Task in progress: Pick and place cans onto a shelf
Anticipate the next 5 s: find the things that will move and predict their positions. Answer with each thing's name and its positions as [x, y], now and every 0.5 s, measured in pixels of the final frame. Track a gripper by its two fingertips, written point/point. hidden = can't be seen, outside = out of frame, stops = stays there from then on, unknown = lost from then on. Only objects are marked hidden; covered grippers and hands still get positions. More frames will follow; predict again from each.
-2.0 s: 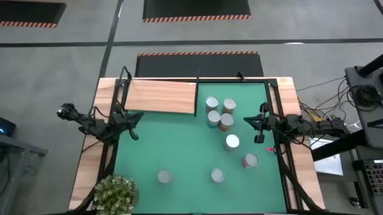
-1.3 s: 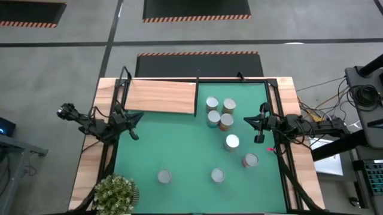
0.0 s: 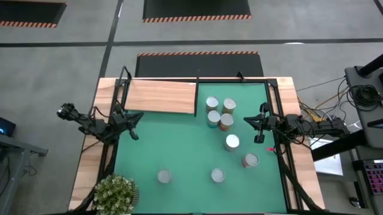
robot's left gripper: [144, 113]/[144, 113] [144, 113]/[144, 113] [144, 113]/[144, 113] [139, 109]/[139, 109] [154, 112]/[154, 112] [174, 127]/[174, 127] [175, 157]/[175, 157] [167, 172]/[167, 172] [166, 172]/[166, 172] [163, 167]/[167, 179] [163, 167]/[168, 182]
robot's right gripper: [244, 120]/[244, 120] [244, 120]/[244, 120] [255, 111]/[255, 111] [262, 106]/[262, 106] [267, 103]/[267, 103] stops

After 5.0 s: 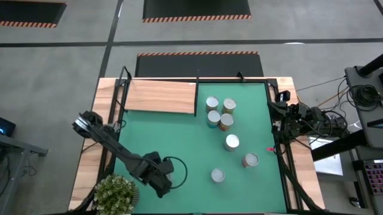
silver-grey can: [165, 177] [165, 177] hidden hidden hidden [147, 102] [146, 101] [143, 100] stops
robot's left gripper: [163, 167]/[168, 182] [164, 168]/[169, 183] [164, 169]/[168, 182] [161, 167]/[165, 179] [165, 128]/[171, 139] [146, 101]/[156, 107] [136, 100]/[147, 103] [138, 97]/[148, 101] stops

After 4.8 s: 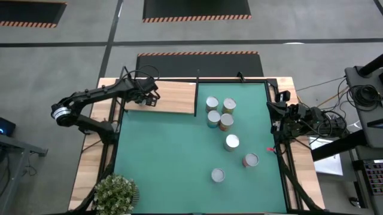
robot's left gripper: [137, 97]/[147, 100] [136, 95]/[148, 99] [142, 89]/[154, 93] [144, 95]/[145, 95] [143, 96]/[143, 96] [138, 99]/[138, 99] [141, 97]/[141, 97] [135, 103]/[135, 103] [134, 102]/[134, 102] [133, 99]/[133, 99] [135, 102]/[135, 102]

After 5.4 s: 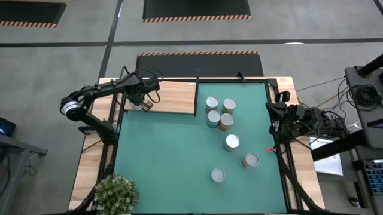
robot's left gripper: [135, 101]/[135, 101] [134, 100]/[134, 100] [133, 99]/[133, 99] [162, 101]/[162, 101] [186, 140]/[186, 140] [179, 144]/[179, 144] [162, 124]/[162, 124] stops
robot's right gripper: [265, 104]/[265, 104] [265, 104]/[265, 104] [265, 104]/[265, 104] [265, 104]/[265, 104] [259, 105]/[259, 105] [231, 112]/[231, 112] [224, 115]/[224, 115] [230, 122]/[230, 122] [225, 122]/[228, 115] [224, 127]/[229, 114] [221, 126]/[226, 115]

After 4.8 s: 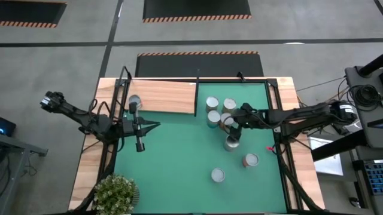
orange-labelled can: [226, 122] [226, 122] [214, 119] [201, 116] [186, 111] [167, 103] [157, 102] [158, 102] stops
robot's left gripper: [160, 123]/[160, 123] [160, 123]/[160, 123] [160, 123]/[160, 123] [159, 122]/[159, 122] [153, 119]/[153, 119] [152, 118]/[152, 118] [152, 117]/[152, 117] [151, 117]/[151, 117] [152, 118]/[152, 118] [160, 116]/[160, 116] [159, 109]/[159, 109]
robot's right gripper: [223, 126]/[228, 115] [221, 125]/[225, 116] [223, 123]/[227, 113] [214, 118]/[218, 107] [178, 110]/[183, 99] [162, 101]/[167, 91] [153, 103]/[158, 94] [155, 104]/[160, 94] [159, 101]/[164, 89] [182, 116]/[183, 105] [205, 132]/[205, 128]

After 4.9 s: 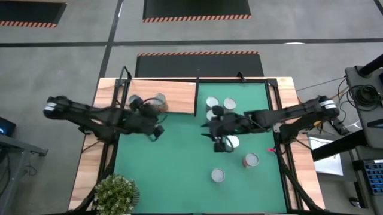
orange-labelled can: [160, 103] hidden hidden hidden [158, 98] [160, 92] [161, 89] [161, 88] stops
robot's left gripper: [160, 111]/[160, 111] [162, 104]/[162, 104] [160, 102]/[160, 102] [157, 98]/[157, 98] [157, 92]/[157, 92] [161, 85]/[161, 85] [160, 82]/[160, 82] [160, 82]/[160, 82] [161, 80]/[161, 80] [167, 82]/[167, 82] [196, 116]/[196, 116]
robot's right gripper: [201, 133]/[201, 127] [219, 127]/[219, 126] [223, 125]/[223, 125] [223, 125]/[223, 125] [223, 125]/[223, 125] [223, 125]/[223, 125] [223, 125]/[223, 125] [223, 125]/[223, 125] [223, 125]/[223, 125] [224, 125]/[224, 125] [231, 128]/[231, 127]

